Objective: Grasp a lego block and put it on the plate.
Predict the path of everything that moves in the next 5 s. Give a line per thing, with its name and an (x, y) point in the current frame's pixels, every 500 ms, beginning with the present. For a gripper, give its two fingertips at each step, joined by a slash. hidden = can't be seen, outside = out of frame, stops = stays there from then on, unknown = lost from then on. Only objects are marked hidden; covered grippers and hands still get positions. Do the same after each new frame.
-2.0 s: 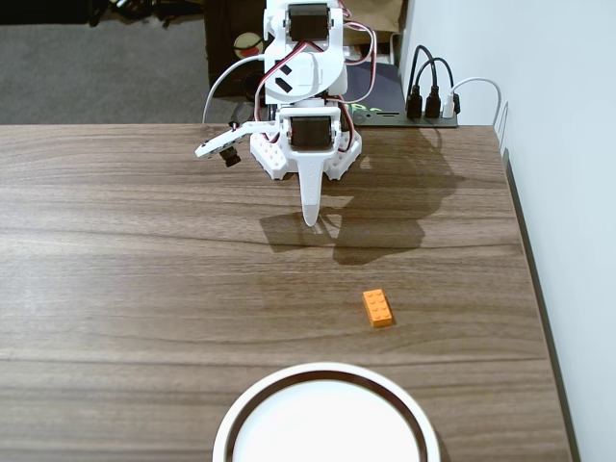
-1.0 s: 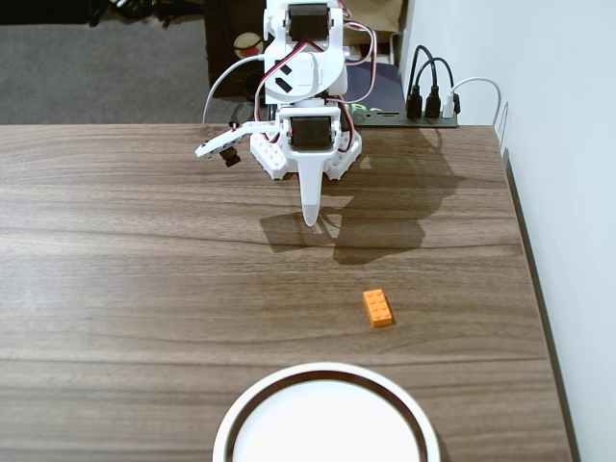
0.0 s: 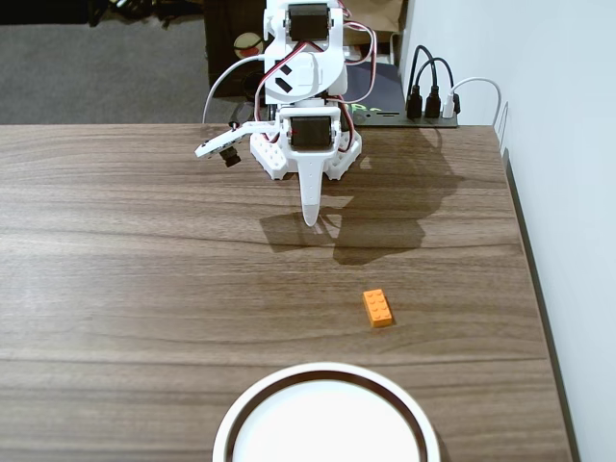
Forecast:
gripper: (311, 224)/(311, 224) (311, 224)/(311, 224) (306, 225)/(306, 225) (301, 229)/(301, 230) (297, 242)/(297, 242) (305, 264)/(306, 264) (336, 261)/(336, 261) (336, 269)/(360, 264) (345, 300)/(383, 292) (354, 307)/(391, 299) (354, 309)/(387, 302)

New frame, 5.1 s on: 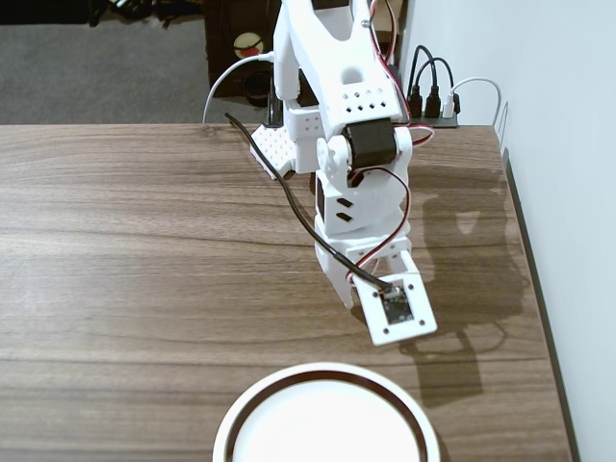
orange lego block: hidden hidden (367, 314) (363, 314) (362, 314) (360, 315) (357, 316) (356, 315) (347, 307) (330, 331) (316, 378)
gripper: (353, 310)/(387, 303) (351, 315)/(383, 308) (353, 317)/(367, 313) (347, 298)/(362, 295) (344, 297)/(364, 294) (344, 314)/(375, 308) (343, 321)/(359, 318) (345, 323)/(357, 321) (343, 308)/(356, 307) (322, 329)/(337, 329) (313, 394)/(327, 394)

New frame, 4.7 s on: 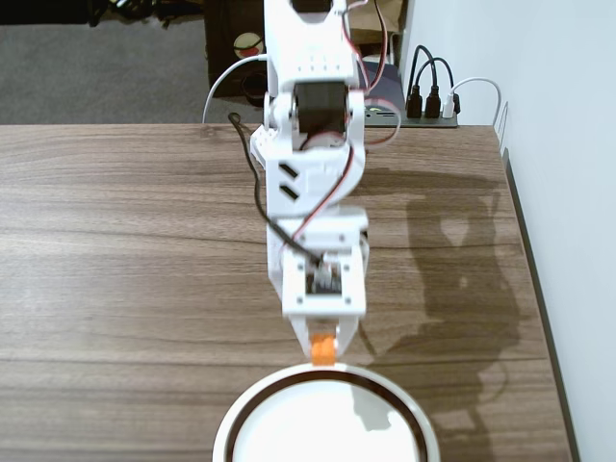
orange lego block: (323, 348) (312, 398) (315, 407) (317, 415) stops
gripper: (316, 358)/(331, 358) (307, 405)/(320, 406) (309, 412)/(323, 412) (309, 411)/(338, 413) (326, 349)/(351, 354) (322, 272)/(323, 272) (312, 241)/(312, 241) (299, 233)/(299, 233) (295, 224)/(295, 224) stops

